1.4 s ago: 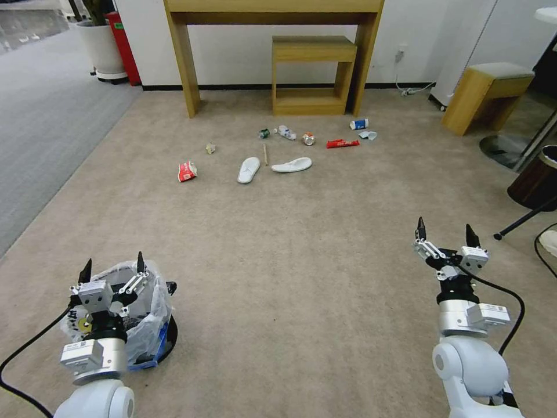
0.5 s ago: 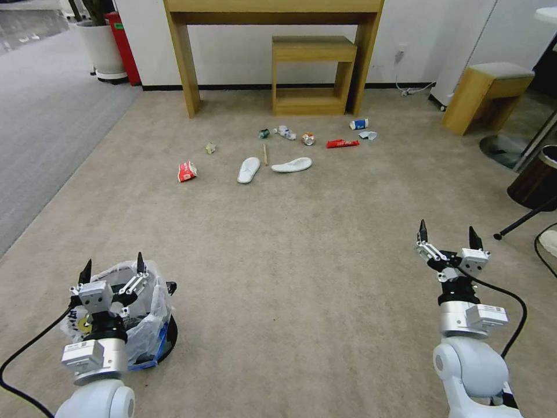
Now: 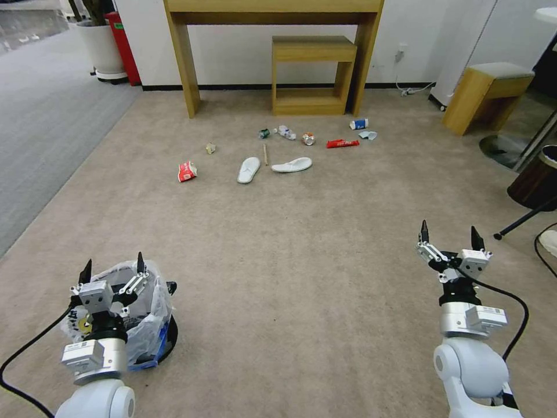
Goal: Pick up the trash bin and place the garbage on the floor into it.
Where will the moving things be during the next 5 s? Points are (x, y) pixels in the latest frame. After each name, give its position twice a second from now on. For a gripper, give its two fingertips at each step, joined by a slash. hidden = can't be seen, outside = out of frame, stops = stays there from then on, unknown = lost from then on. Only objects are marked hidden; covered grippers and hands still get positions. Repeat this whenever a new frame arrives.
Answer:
trash bin with plastic liner: (121, 315) (140, 315) (160, 314) (179, 313) (189, 313) (198, 313) stops
robot's left gripper: (93, 265)/(143, 256) (93, 264)/(143, 256) (93, 265)/(143, 256) (93, 265)/(143, 257) (94, 266)/(143, 258) (100, 267)/(148, 258) (107, 266)/(153, 259) (117, 266)/(162, 259) (120, 272)/(164, 265) (133, 291)/(173, 284) (146, 305)/(184, 297)

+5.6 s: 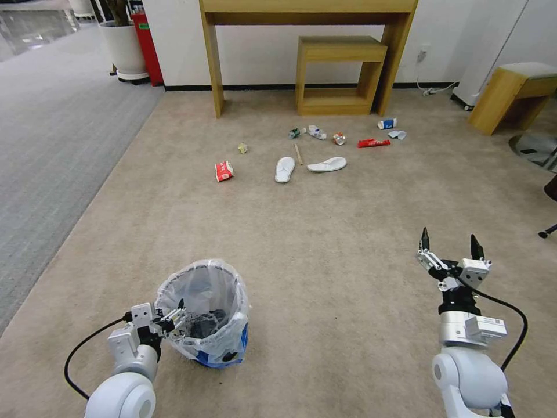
robot's left gripper: (146, 312)/(184, 303) (148, 315)/(185, 305) (146, 316)/(182, 305) (144, 315)/(179, 305) (149, 315)/(176, 308) (156, 315)/(171, 310) (156, 316)/(171, 312) (159, 318)/(174, 314) (153, 321)/(181, 313) (149, 323)/(185, 313) (142, 318)/(178, 309)
robot's right gripper: (472, 237)/(425, 230) (469, 239)/(423, 232) (464, 240)/(419, 234) (463, 240)/(418, 234) (462, 241)/(418, 234) (463, 241)/(418, 234) (461, 242)/(418, 235) (459, 243)/(416, 236) (458, 242)/(417, 236) (460, 242)/(418, 236) (465, 244)/(422, 238)

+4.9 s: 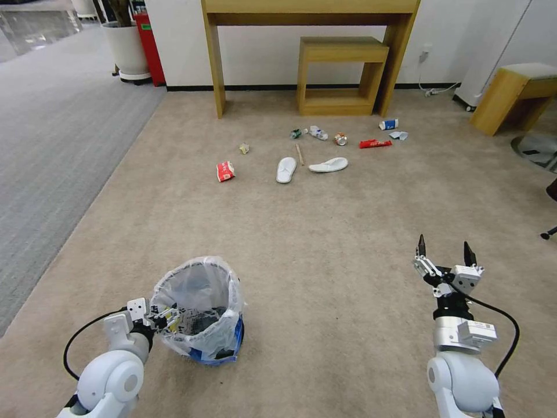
trash bin with plastic liner: (198, 310) (191, 316) (191, 318) (196, 324) (198, 313) (198, 309) (191, 305) (184, 300) (181, 294) (179, 288) (177, 283)
robot's left gripper: (143, 318)/(178, 309) (142, 320)/(177, 310) (144, 322)/(179, 312) (153, 317)/(169, 313) (161, 314)/(163, 313) (161, 314)/(163, 314) (158, 308)/(159, 308) (143, 297)/(144, 297) (139, 288)/(140, 287) stops
robot's right gripper: (465, 244)/(422, 237) (464, 246)/(421, 239) (465, 245)/(422, 238) (463, 244)/(421, 237) (459, 244)/(418, 237) (457, 243)/(417, 237) (457, 243)/(417, 238) (455, 246)/(413, 240) (455, 249)/(412, 243) stops

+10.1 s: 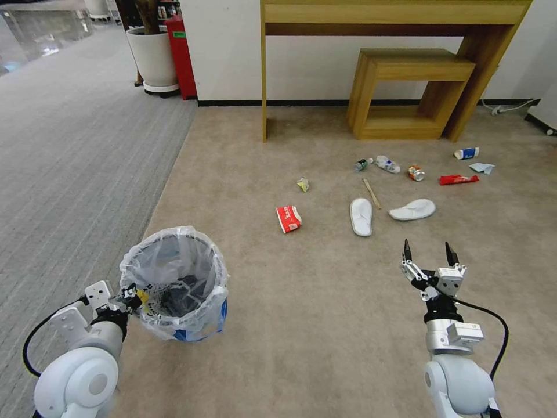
robot's right gripper: (445, 245)/(406, 242) (446, 244)/(407, 242) (446, 244)/(407, 242) (446, 244)/(406, 242) (445, 244)/(406, 242) (445, 245)/(405, 243) (444, 245)/(405, 243) (441, 244)/(402, 242) (446, 246)/(401, 244) (439, 260)/(397, 258) (420, 293)/(382, 296)

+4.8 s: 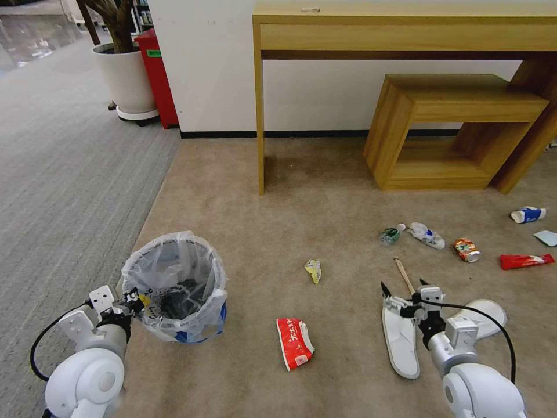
robot's right gripper: (421, 279)/(382, 282) (423, 307)/(385, 309) (424, 322)/(386, 321) (416, 332)/(379, 331) (411, 329)/(376, 328) (421, 321)/(385, 317) (420, 327)/(385, 324) (417, 338)/(383, 335) (425, 332)/(391, 328) (427, 326)/(393, 322) (426, 320)/(393, 316)

